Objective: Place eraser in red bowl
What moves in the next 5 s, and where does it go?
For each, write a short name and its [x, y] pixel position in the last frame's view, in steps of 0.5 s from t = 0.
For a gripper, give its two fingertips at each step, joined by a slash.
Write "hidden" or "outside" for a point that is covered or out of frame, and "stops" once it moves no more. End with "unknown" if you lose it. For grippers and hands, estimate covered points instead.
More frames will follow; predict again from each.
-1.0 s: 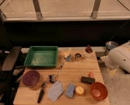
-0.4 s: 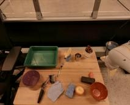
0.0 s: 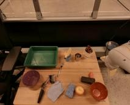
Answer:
black eraser: [88, 80] [88, 80] [88, 80] [88, 80] [88, 80] [88, 80] [88, 80] [88, 80] [88, 80] [88, 78] [90, 74]
robot's right gripper: [110, 76]/[102, 60] [110, 76]/[102, 60] [110, 76]/[102, 60] [108, 75]/[99, 59] [95, 78]/[87, 63] [87, 82]/[83, 67] [87, 82]/[84, 68] [88, 82]/[86, 69] [88, 85]/[85, 73] [87, 82]/[86, 77] [89, 76]/[88, 73]

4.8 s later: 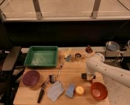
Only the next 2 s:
black eraser: [89, 76] [93, 71] [99, 80] [103, 88] [98, 91]
robot's right gripper: [87, 78]/[87, 76] [93, 73]/[92, 71] [103, 86]/[99, 78] [111, 97]/[99, 81] [109, 97]/[98, 82]

